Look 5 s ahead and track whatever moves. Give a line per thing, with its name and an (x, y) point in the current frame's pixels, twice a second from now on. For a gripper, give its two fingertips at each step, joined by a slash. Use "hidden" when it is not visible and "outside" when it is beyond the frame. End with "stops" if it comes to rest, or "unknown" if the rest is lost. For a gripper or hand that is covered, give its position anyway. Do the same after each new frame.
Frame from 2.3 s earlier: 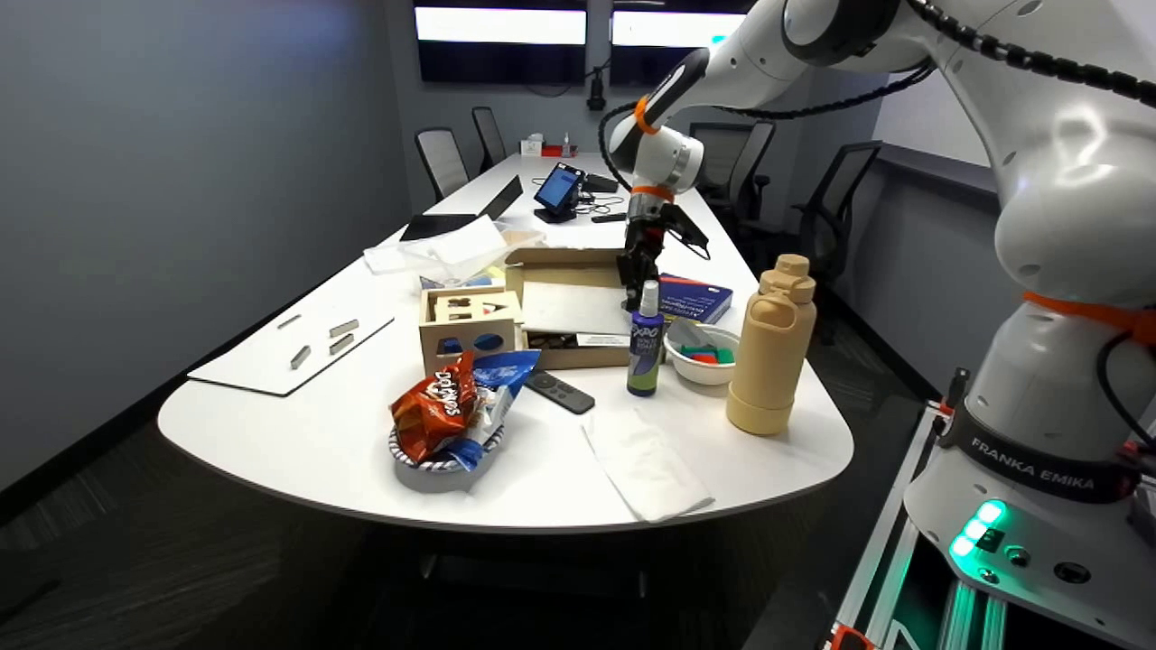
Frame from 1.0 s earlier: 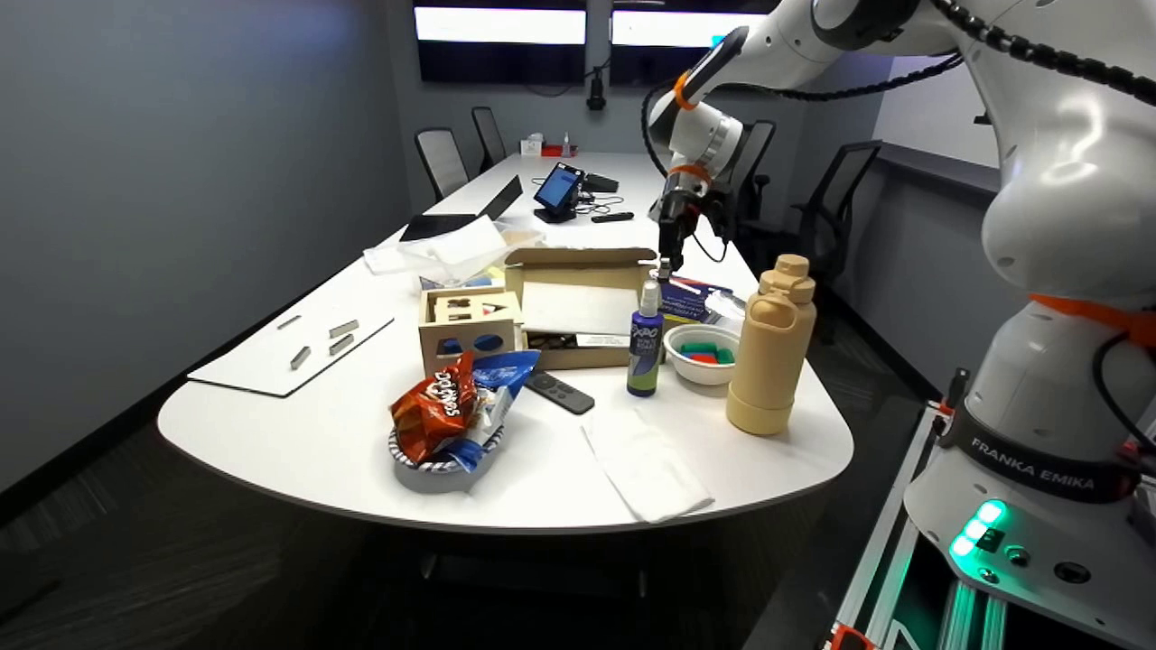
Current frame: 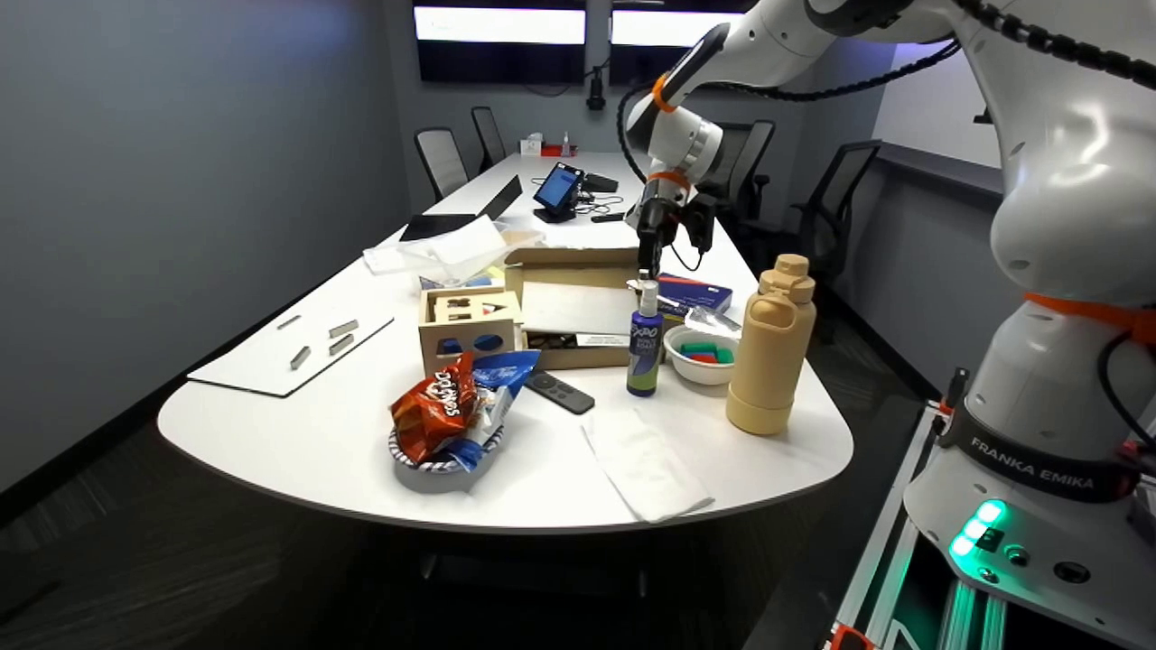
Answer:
metal serving spoon: (685, 309) (678, 308) (670, 305) (665, 308) (666, 312) (671, 313) (677, 312) (679, 307) (669, 308) (659, 308) (654, 304)
gripper: (645, 295)/(644, 294) (642, 295)/(642, 294) (629, 284)/(629, 283) (627, 280)/(627, 279) (633, 281)/(633, 280) (639, 282)/(639, 282) (645, 280)/(646, 279) (645, 272)/(645, 271) (637, 274)/(637, 273) (627, 268)/(627, 267) (630, 264)/(630, 263)

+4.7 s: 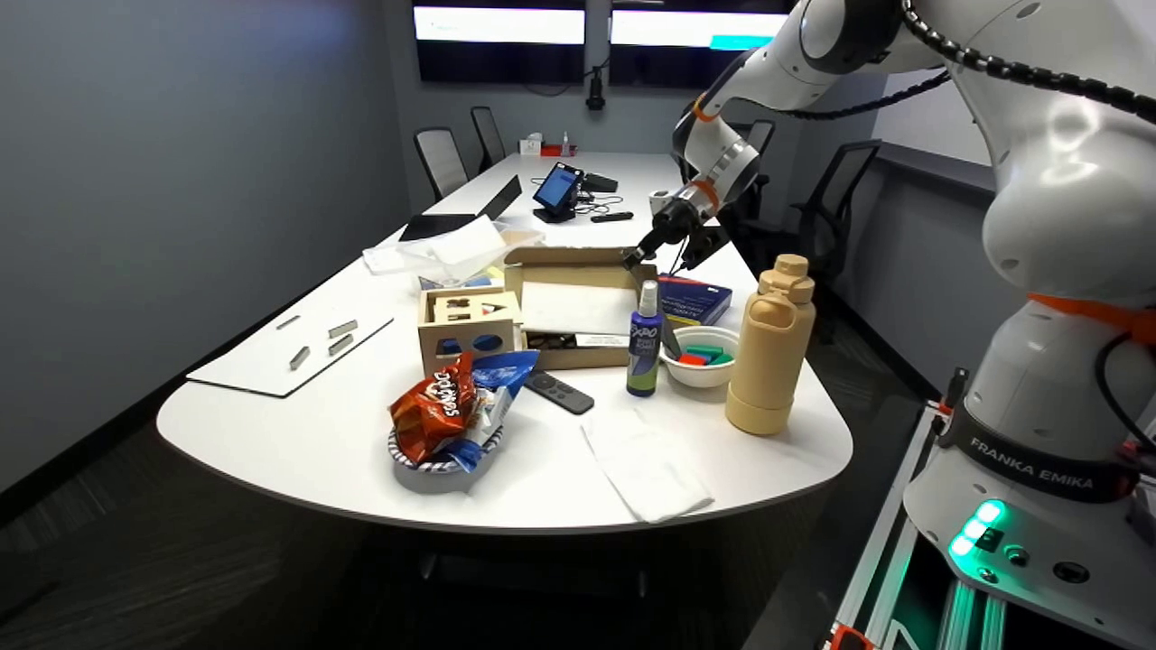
metal serving spoon: (654, 309) (657, 303) (668, 302) (682, 305) (689, 307) (681, 311) (664, 310) (662, 303) (676, 302) (682, 307) (668, 309)
green block: (703, 350) (707, 354) (710, 359) (712, 361) (712, 361) (713, 363) (713, 361) (715, 360) stops
gripper: (628, 269)/(629, 268) (632, 258)/(633, 258) (645, 259)/(646, 259) (657, 264)/(658, 263) (662, 264)/(663, 263) (654, 267)/(655, 266) (641, 264)/(641, 263) (643, 258)/(644, 258) (659, 259)/(660, 259) (660, 264)/(661, 264) (647, 265)/(648, 265)

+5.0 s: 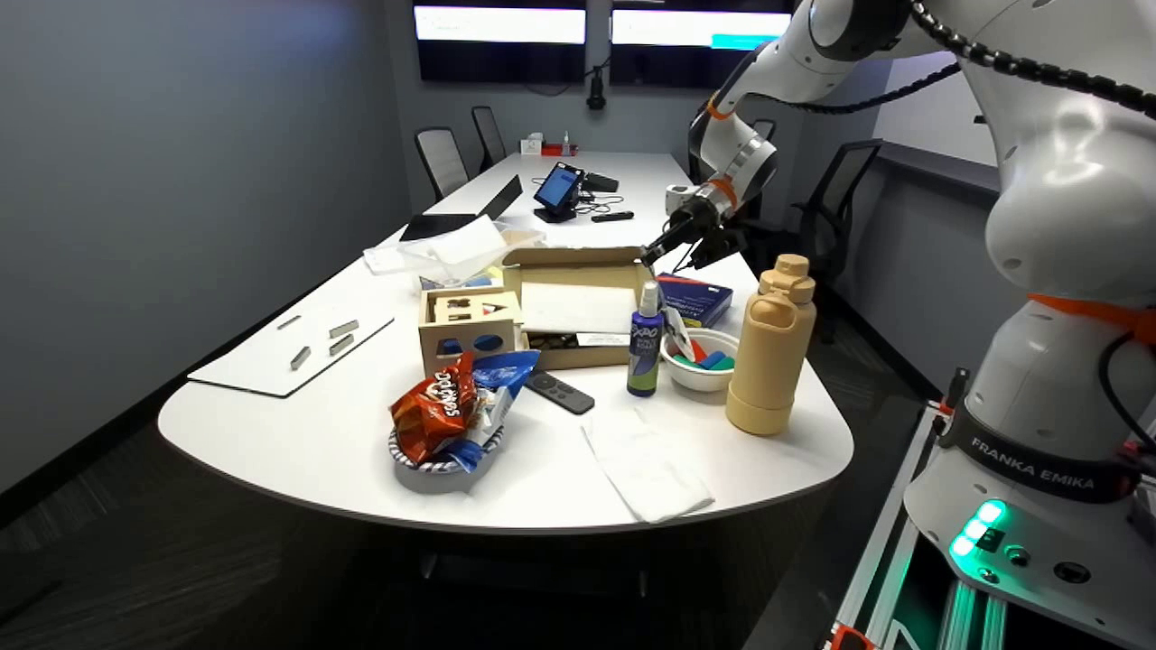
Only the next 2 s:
gripper: (647, 265)/(648, 265) (637, 275)/(638, 274) (639, 283)/(640, 281) (642, 291)/(650, 278) (643, 292)/(653, 272)

